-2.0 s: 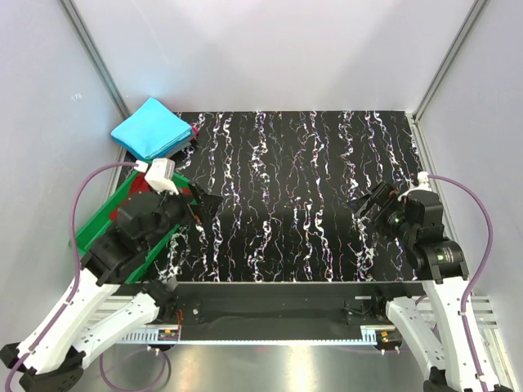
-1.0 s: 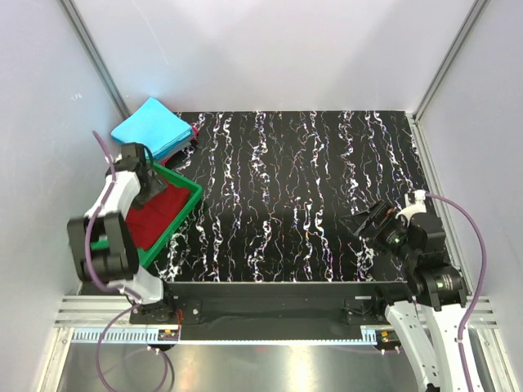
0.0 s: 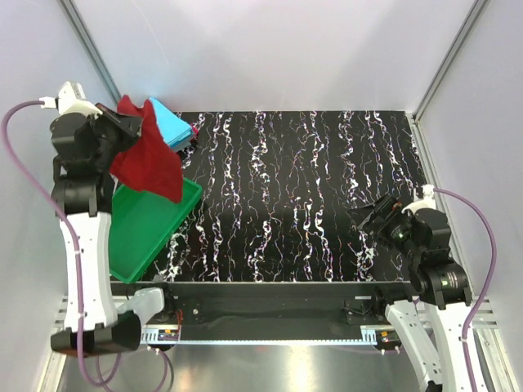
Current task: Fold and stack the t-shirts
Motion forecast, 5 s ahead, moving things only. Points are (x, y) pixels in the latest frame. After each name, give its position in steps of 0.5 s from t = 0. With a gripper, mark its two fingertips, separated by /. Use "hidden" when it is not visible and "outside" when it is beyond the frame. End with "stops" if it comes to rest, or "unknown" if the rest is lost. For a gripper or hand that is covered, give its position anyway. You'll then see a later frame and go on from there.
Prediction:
red t-shirt: (147, 154) (281, 210) (305, 229) (305, 229) (308, 226) (313, 218) (314, 210) (311, 204) stops
left gripper: (142, 120)/(139, 130) (262, 157)/(251, 166) (260, 203)/(257, 218) (269, 215)/(270, 237) (273, 219)/(271, 225) (265, 206)/(263, 213) (274, 207)/(270, 215) (315, 232)/(307, 241) (336, 234)/(330, 241) (331, 232)/(323, 241) (325, 233)/(319, 241)
right gripper: (346, 212)/(360, 229) (349, 205)/(360, 221) (339, 219)/(350, 226) (336, 226)/(346, 233) (339, 214)/(345, 219) (335, 191)/(341, 196) (339, 178)/(346, 184) (358, 184)/(365, 193) (355, 185)/(363, 196) (353, 187)/(362, 198) (350, 191)/(360, 202)

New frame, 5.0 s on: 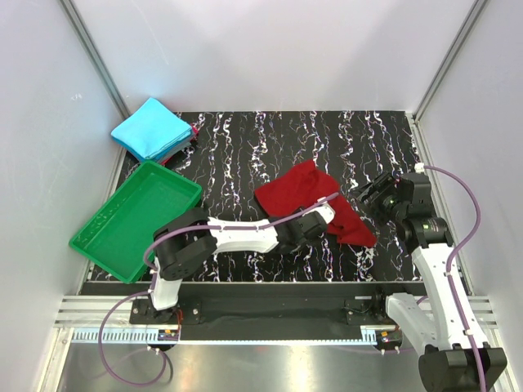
red t-shirt: (311, 204) (311, 204) (310, 204) (309, 203) (309, 203) (309, 203) (313, 206) (319, 212) (320, 224) stops
left gripper: (325, 233)/(319, 241) (328, 233)/(322, 241) (324, 231)/(318, 239) (321, 229)/(315, 239) (329, 230)/(323, 239) (332, 227)/(326, 237) (292, 204)/(287, 212) (236, 174)/(234, 179) (226, 208)/(217, 215) (224, 213)/(216, 221) (217, 214)/(210, 223)
right gripper: (350, 191)/(360, 202) (350, 194)/(359, 204) (344, 213)/(353, 224) (337, 231)/(347, 241) (336, 236)/(346, 247) (337, 236)/(346, 246) (351, 217)/(357, 225) (374, 189)/(374, 196) (366, 180)/(378, 189) (364, 170)/(380, 183) (360, 181)/(373, 194)

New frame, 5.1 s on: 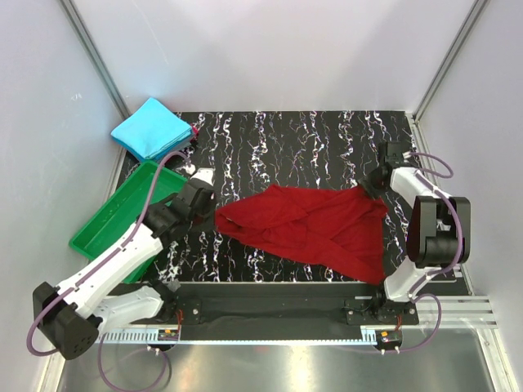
red t-shirt: (316, 226) (316, 226) (316, 226) (316, 226) (316, 226) (316, 226) (318, 214) (320, 193) (322, 233) (320, 240) (320, 239)
left gripper: (215, 215)/(209, 224) (214, 215)/(208, 224) (214, 215)/(208, 224) (214, 215)/(208, 224) (214, 215)/(208, 224) (214, 215)/(208, 224) (216, 213)/(211, 222) (220, 210)/(215, 218) (244, 216)/(232, 222) (318, 252)/(305, 261) (315, 247)/(306, 254)
right gripper: (359, 183)/(372, 197) (358, 187)/(373, 200) (371, 180)/(383, 190) (388, 167)/(397, 179) (391, 170)/(399, 185) (390, 177)/(394, 186) (405, 163)/(408, 169) (433, 135)/(435, 140) (410, 163)/(412, 168) (396, 179)/(399, 184) (393, 184)/(395, 189)

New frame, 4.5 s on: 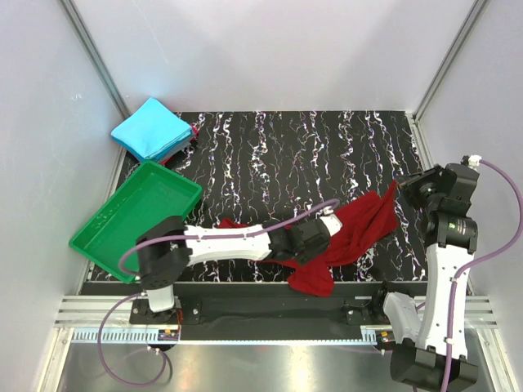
red t-shirt: (320, 240) (320, 239) (316, 236) (299, 225) (293, 219) stops
left gripper: (318, 252)/(305, 261) (315, 247)/(306, 253) (303, 233)/(298, 238) (266, 192)/(260, 197) (257, 203)/(249, 209) (252, 244)/(245, 253) (250, 246)/(244, 257) (253, 245)/(247, 258) (255, 245)/(248, 257) (254, 243)/(248, 255) (255, 243)/(249, 253)
right gripper: (395, 179)/(398, 184) (392, 184)/(395, 189) (390, 189)/(393, 194) (392, 189)/(394, 194) (390, 189)/(393, 194) stops

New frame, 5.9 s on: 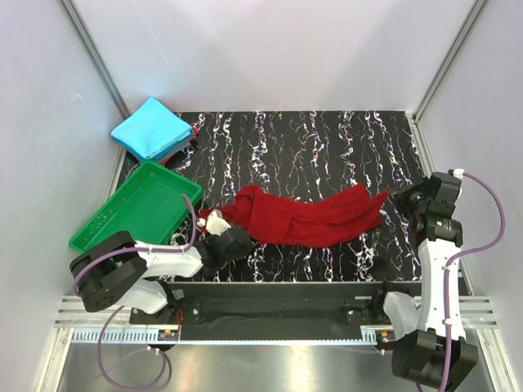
red t-shirt: (294, 218) (294, 218) (294, 220) (291, 223) (291, 222) (291, 222) (291, 222) (291, 222) (294, 218) (294, 200) (297, 190)
left gripper: (257, 241)/(253, 248) (257, 240)/(253, 248) (254, 234)/(250, 240) (247, 237)/(244, 244) (253, 241)/(250, 247) (256, 239)/(253, 245) (256, 239)/(252, 245) (255, 239)/(252, 245) (248, 222)/(245, 228) (195, 171)/(193, 178) (123, 131)/(121, 137)
right gripper: (387, 191)/(390, 196) (387, 190)/(390, 195) (387, 191)/(390, 196) (387, 190)/(391, 195) (387, 189)/(391, 194) (387, 189)/(391, 194) (387, 190)/(391, 194) (387, 191)/(390, 195) (396, 175)/(399, 180) (440, 135)/(441, 141) (488, 122)/(486, 128)

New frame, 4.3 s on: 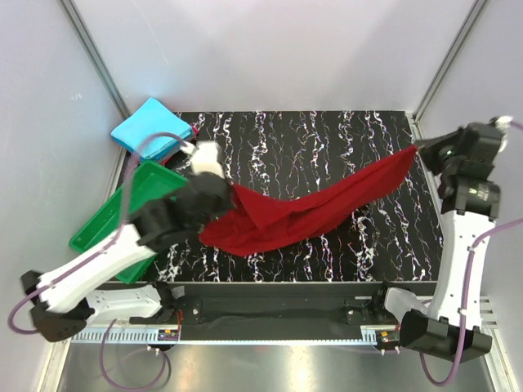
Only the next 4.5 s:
red t-shirt: (299, 210) (284, 182) (315, 200) (297, 151) (276, 135) (293, 191) (310, 213) (309, 203) (304, 187) (299, 173)
left gripper: (235, 189)/(233, 196) (116, 136)/(115, 142) (136, 120)/(133, 126) (135, 89)/(133, 95) (88, 88)/(85, 93) (78, 86)/(73, 91) (187, 102)/(185, 107) (225, 117)/(222, 124) (229, 129)/(226, 137) (233, 139)/(228, 151)
right gripper: (414, 143)/(417, 148) (490, 120)/(488, 127) (484, 122)/(481, 129) (483, 98)/(480, 105) (494, 103)/(491, 109) (507, 106)/(504, 113) (439, 130)/(440, 135) (411, 140)/(413, 145) (403, 142)/(406, 147) (395, 145)/(403, 153)

